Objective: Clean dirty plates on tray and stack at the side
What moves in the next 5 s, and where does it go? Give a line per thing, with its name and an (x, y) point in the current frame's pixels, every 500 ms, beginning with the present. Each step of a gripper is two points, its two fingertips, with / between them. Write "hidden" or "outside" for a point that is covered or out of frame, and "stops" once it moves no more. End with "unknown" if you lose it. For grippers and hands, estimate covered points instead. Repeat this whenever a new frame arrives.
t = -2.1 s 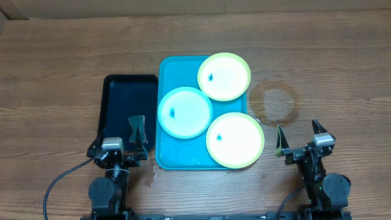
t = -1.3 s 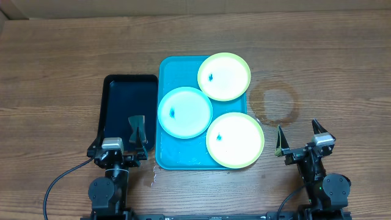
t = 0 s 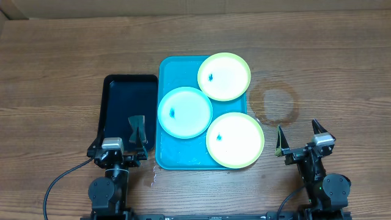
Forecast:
robot's left gripper: (104, 130)/(137, 128) (104, 130)/(137, 128) (105, 130)/(138, 128) (106, 130)/(139, 128) (108, 128)/(141, 128) (86, 116)/(127, 117) (103, 101)/(139, 98) (135, 104)/(137, 104) (128, 110)/(143, 107) (126, 111)/(145, 107) (124, 111)/(143, 107)
robot's right gripper: (278, 127)/(311, 120) (278, 127)/(311, 120) (278, 126)/(309, 121) (281, 125)/(312, 121) (284, 128)/(316, 123) (281, 94)/(314, 91) (247, 79)/(265, 83) (219, 98)/(232, 99) (209, 105)/(220, 106) (211, 107)/(215, 108) (211, 109)/(214, 109)

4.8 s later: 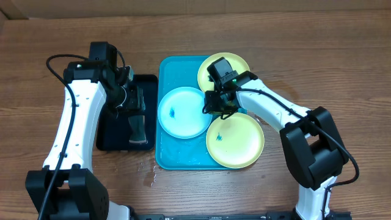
dark green sponge: (137, 129) (137, 129) (137, 129) (137, 129) (137, 129) (137, 129) (135, 126) (128, 116) (130, 121) (133, 123) (132, 122)
robot's left gripper: (124, 111)/(143, 107) (125, 110)/(143, 107) (119, 112)/(137, 108) (125, 120)/(139, 116) (129, 127)/(138, 125) (132, 129)/(137, 127) (130, 125)/(131, 125) (125, 107)/(125, 107) (128, 117)/(131, 117) (130, 123)/(135, 121) (132, 124)/(132, 124)

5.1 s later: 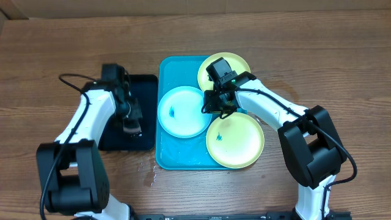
dark green sponge: (132, 122) (136, 90) (175, 98) (175, 97) (174, 103) (172, 109) (171, 110) (168, 111) (174, 113) (178, 112) (176, 108)
robot's left gripper: (130, 118)/(130, 118) (135, 91)/(135, 91) (173, 98)/(173, 98) (174, 97)/(174, 97) (173, 107)/(173, 107) (173, 108)/(173, 108) (171, 107)/(171, 107) (168, 110)/(168, 110) (173, 114)/(173, 114) (186, 108)/(186, 108) (178, 102)/(178, 102)

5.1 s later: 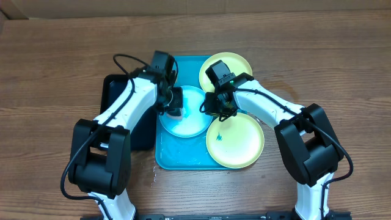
dark green sponge: (175, 107) (179, 110) (189, 111) (189, 97) (180, 104) (186, 105) (186, 104) (176, 113) (191, 104) (178, 106) (182, 107)
robot's left gripper: (175, 107)/(175, 107) (175, 112)/(175, 112) (190, 112)/(190, 112) (189, 97)/(189, 97) (177, 112)/(177, 112) (196, 110)/(196, 110) (178, 103)/(178, 103) (177, 115)/(177, 115) (193, 105)/(193, 105) (176, 106)/(176, 106) (176, 109)/(177, 109)

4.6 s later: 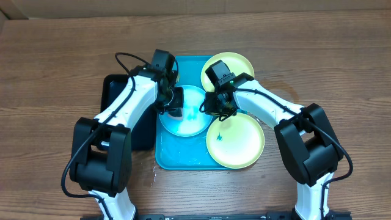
light blue plate: (186, 111) (186, 111) (186, 111) (186, 111) (186, 111) (186, 111) (186, 111) (187, 111) (190, 109) (179, 97) (135, 100)
dark green sponge: (175, 107) (183, 107) (186, 105) (186, 101) (174, 109) (181, 111) (162, 107) (126, 104) (114, 109) (113, 110) (109, 117)
robot's left gripper: (176, 107)/(176, 107) (177, 109)/(178, 109) (193, 108)/(194, 108) (184, 102)/(184, 102) (171, 112)/(171, 112) (185, 114)/(185, 114) (161, 97)/(161, 97) (118, 106)/(118, 106) (111, 110)/(111, 110) (110, 110)/(110, 110) (103, 118)/(103, 118)
robot's right gripper: (211, 112)/(212, 112) (212, 112)/(213, 112) (212, 112)/(213, 112) (211, 112)/(212, 112) (211, 112)/(212, 112) (212, 112)/(213, 112) (210, 113)/(214, 113) (212, 113)/(212, 113) (222, 110)/(222, 110) (206, 98)/(206, 98) (163, 99)/(163, 99)

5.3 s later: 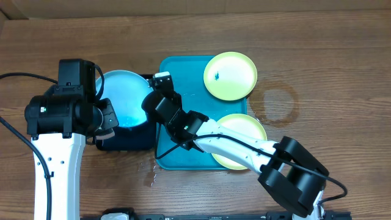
light blue plate: (125, 99) (113, 59) (112, 48) (114, 61) (122, 83) (186, 77) (251, 70) (289, 82) (288, 95) (278, 95) (276, 94)
dark green sponge: (106, 122) (106, 125) (106, 125) (106, 123) (106, 122) (106, 121) (106, 120) (107, 118) (118, 108) (124, 107) (125, 108)
robot's left gripper: (100, 123)/(101, 123) (100, 125)/(101, 125) (100, 125)/(101, 125) (100, 124)/(101, 124) (100, 123)/(101, 123) (100, 123)/(101, 123) (101, 121)/(101, 121) (102, 119)/(102, 119) (116, 107)/(116, 107) (121, 110)/(121, 110) (122, 110)/(122, 110)
robot's right gripper: (156, 95)/(156, 95) (150, 55)/(150, 55) (148, 46)/(148, 46) (144, 50)/(144, 50) (155, 75)/(155, 75) (185, 74)/(185, 74) (279, 79)/(279, 79) (316, 101)/(316, 101) (309, 115)/(309, 115) (292, 109)/(298, 114) (286, 117)/(298, 123)

